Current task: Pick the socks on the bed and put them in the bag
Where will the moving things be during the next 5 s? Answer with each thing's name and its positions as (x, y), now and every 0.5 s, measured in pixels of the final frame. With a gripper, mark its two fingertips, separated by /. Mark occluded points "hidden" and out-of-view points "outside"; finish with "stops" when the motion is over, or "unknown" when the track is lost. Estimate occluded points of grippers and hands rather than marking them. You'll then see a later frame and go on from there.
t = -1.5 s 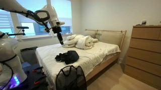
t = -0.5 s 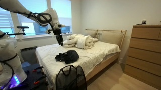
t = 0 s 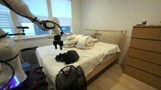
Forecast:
black balled sock: (65, 56) (65, 56) (65, 56) (65, 56) (65, 56) (65, 56) (65, 55) (67, 54) (69, 47) (68, 46) (67, 45)
gripper: (61, 50)/(57, 49) (62, 53)/(57, 52) (64, 54)/(59, 54) (68, 55)/(63, 56) (68, 57)/(63, 57) (68, 58)/(64, 59) (69, 59)/(67, 59) (70, 56)/(69, 56) (69, 43)/(69, 43) (67, 35)/(67, 35) (67, 38)/(67, 38)

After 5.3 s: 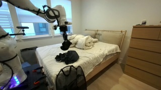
black balled sock: (66, 45) (68, 61) (69, 74) hidden hidden hidden hidden hidden hidden hidden hidden
gripper: (67, 44)/(66, 44) (68, 50)/(68, 50) (69, 54)/(67, 53) (69, 52)/(65, 50) (66, 52)/(61, 51) (67, 55)/(62, 55) (69, 56)/(64, 57) (69, 58)/(64, 59) (69, 60)/(64, 61) (70, 61)/(65, 62) (69, 61)/(68, 62)

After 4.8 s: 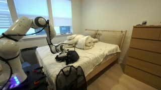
dark garment with white stripe: (72, 57) (72, 57) (72, 57) (72, 55) (71, 53) (70, 57) (69, 59) stops
gripper: (69, 61)/(67, 62) (69, 61)/(69, 61) (71, 56)/(70, 56) (72, 48)/(71, 48) (70, 43)/(69, 43) (63, 44)/(62, 44) (64, 44)/(60, 44) (62, 49)/(56, 48) (61, 53)/(56, 52) (60, 57)/(54, 56) (60, 59)/(54, 58)

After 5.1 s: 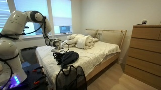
black sock: (61, 56) (61, 57) (61, 57) (61, 57) (62, 53) (65, 46) (65, 48) (66, 50) (66, 52) (67, 55) hidden
gripper: (60, 60)/(55, 59) (64, 62)/(59, 62) (63, 63)/(60, 63) (62, 60)/(62, 60) (63, 50)/(62, 50) (65, 44)/(64, 44) (66, 43)/(66, 43) (66, 45)/(66, 45) (67, 49)/(67, 49) (68, 51)/(68, 51) (69, 51)/(67, 50)

